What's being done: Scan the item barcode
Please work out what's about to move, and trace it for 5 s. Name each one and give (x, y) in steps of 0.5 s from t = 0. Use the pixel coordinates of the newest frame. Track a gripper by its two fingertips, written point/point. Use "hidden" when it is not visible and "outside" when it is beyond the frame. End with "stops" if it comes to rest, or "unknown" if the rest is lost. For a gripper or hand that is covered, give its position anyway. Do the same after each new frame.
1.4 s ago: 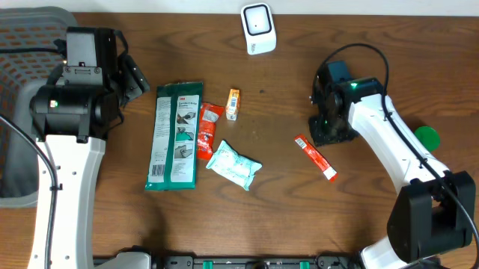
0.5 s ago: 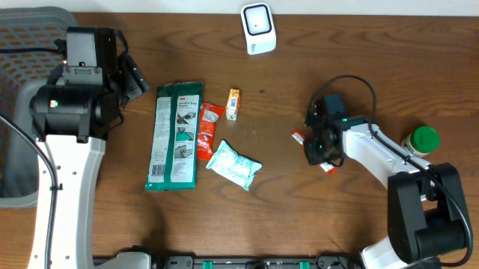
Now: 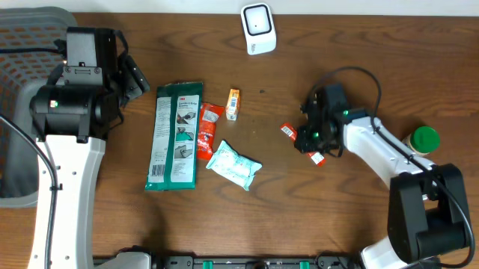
red stick sachet: (302, 144) (302, 144) (301, 144) (300, 144) (300, 144) (291, 145) (280, 142) (282, 139) (288, 138) (290, 136) (292, 135)
robot's right gripper: (295, 144)/(304, 143) (302, 148)/(311, 145) (308, 154)/(316, 151) (305, 154)/(313, 151) (306, 158)/(314, 154) (307, 157)/(307, 157) (282, 153)/(282, 153) (293, 150)/(294, 150) (299, 144)/(311, 144) (287, 139)/(300, 137) (288, 143)/(301, 141)

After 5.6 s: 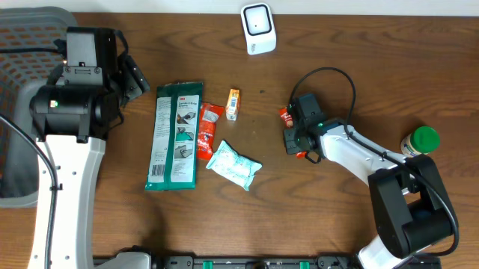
red stick sachet: (293, 133) (292, 133) (293, 125) (294, 106) (290, 54) (270, 22) (265, 26) (264, 37) (279, 42) (332, 52) (370, 91)
robot's right gripper: (294, 140)/(294, 140) (293, 140)/(293, 140) (295, 144)/(295, 144) (294, 114)/(294, 114) (302, 37)/(302, 37) (266, 16)/(266, 16) (259, 28)/(259, 28) (262, 38)/(262, 38) (273, 41)/(273, 41) (335, 64)/(335, 64) (377, 106)/(377, 106)

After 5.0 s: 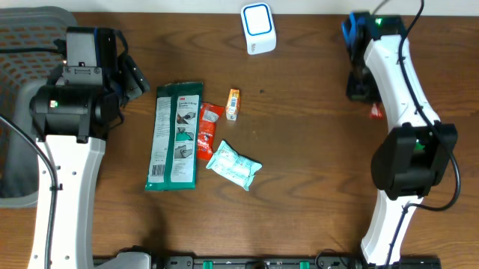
red stick sachet: (370, 91) (390, 138) (390, 138) (390, 138) (390, 138) (390, 138) (390, 138) (390, 138) (390, 138) (390, 138) hidden
small orange box: (233, 105) (233, 105) (233, 105) (233, 105) (233, 105) (233, 105) (235, 106) (276, 115) (304, 129) (301, 134) (299, 134)
robot's right gripper: (377, 106)/(377, 106) (388, 132)/(402, 132) (371, 119)/(393, 119) (272, 103)/(292, 105) (224, 102)/(252, 102) (226, 100)/(247, 102) (235, 102)/(236, 102) (280, 111)/(282, 111) (305, 123)/(309, 122) (291, 133)/(306, 132) (293, 126)/(309, 125)

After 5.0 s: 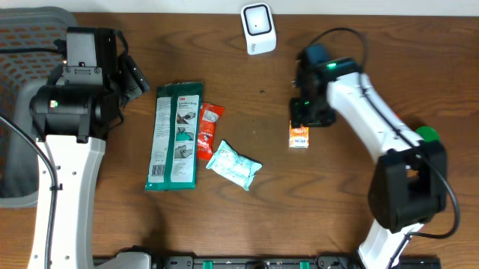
small orange box: (299, 134) (299, 134) (299, 134) (298, 134) (306, 128) hidden hidden hidden hidden hidden (307, 143)
robot's right gripper: (293, 126)/(309, 125) (300, 128)/(312, 130) (299, 136)/(309, 138) (299, 133)/(307, 135) (309, 125)/(310, 125) (316, 132)/(316, 132) (312, 139)/(315, 137) (307, 140)/(314, 137) (301, 142)/(317, 136) (299, 137)/(318, 134) (295, 133)/(314, 131)

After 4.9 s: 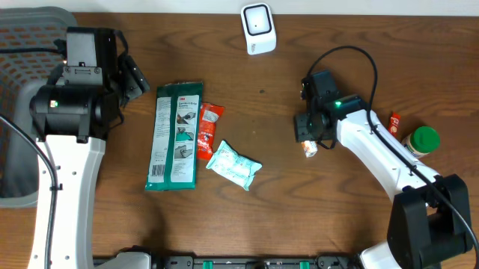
small orange box: (307, 143) (307, 143) (307, 143) (307, 142) (308, 140) (308, 138) (307, 70) hidden hidden hidden hidden
robot's right gripper: (297, 132)/(317, 130) (296, 134)/(317, 132) (298, 142)/(317, 140) (303, 143)/(312, 142) (305, 143)/(311, 142) (309, 134)/(311, 134) (320, 66)/(322, 65) (276, 34)/(278, 34) (268, 23)/(270, 23) (262, 26)/(264, 26) (263, 32)/(265, 32)

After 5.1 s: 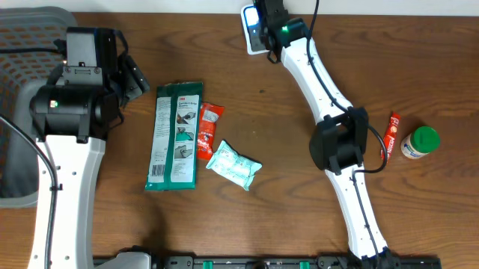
small orange box: hidden hidden hidden (385, 124) (383, 126) (372, 123) (373, 124) (384, 126) (383, 126) hidden (383, 126)
robot's right gripper: (264, 37)/(266, 37) (306, 57)/(308, 57) (367, 96)/(369, 96) (385, 123)/(397, 124) (377, 124)/(400, 126) (355, 118)/(378, 120) (347, 112)/(358, 114) (355, 127)/(371, 129) (321, 104)/(349, 103) (269, 120)/(292, 112) (244, 159)/(261, 147)

